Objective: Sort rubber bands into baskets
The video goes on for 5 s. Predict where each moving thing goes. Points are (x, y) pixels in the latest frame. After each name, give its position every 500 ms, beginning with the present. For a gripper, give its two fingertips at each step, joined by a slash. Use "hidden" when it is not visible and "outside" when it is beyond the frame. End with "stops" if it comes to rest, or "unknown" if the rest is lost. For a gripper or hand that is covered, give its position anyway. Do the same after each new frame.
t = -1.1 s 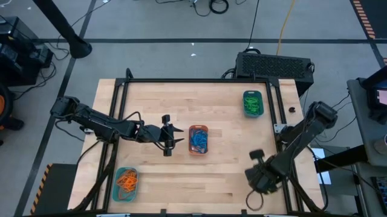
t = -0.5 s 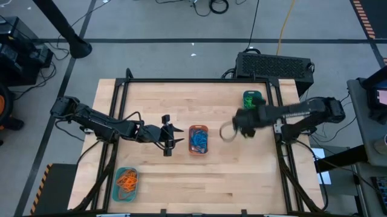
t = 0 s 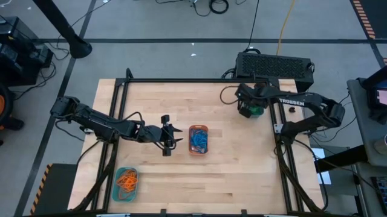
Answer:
robot's left gripper: (183, 132)/(183, 139) (183, 131)/(183, 139) (182, 131)/(183, 139) (170, 137)/(169, 145) (160, 130)/(161, 138) (162, 119)/(165, 126) (162, 113)/(165, 119) (159, 116)/(161, 121) (157, 115)/(159, 120) (154, 115)/(156, 120) (154, 116)/(156, 121)
robot's right gripper: (250, 101)/(250, 101) (254, 100)/(256, 98) (252, 99)/(256, 95) (236, 111)/(240, 107) (224, 126)/(225, 120) (227, 123)/(227, 116) (228, 124)/(228, 118) (235, 126)/(235, 121) (240, 124)/(240, 118) stops

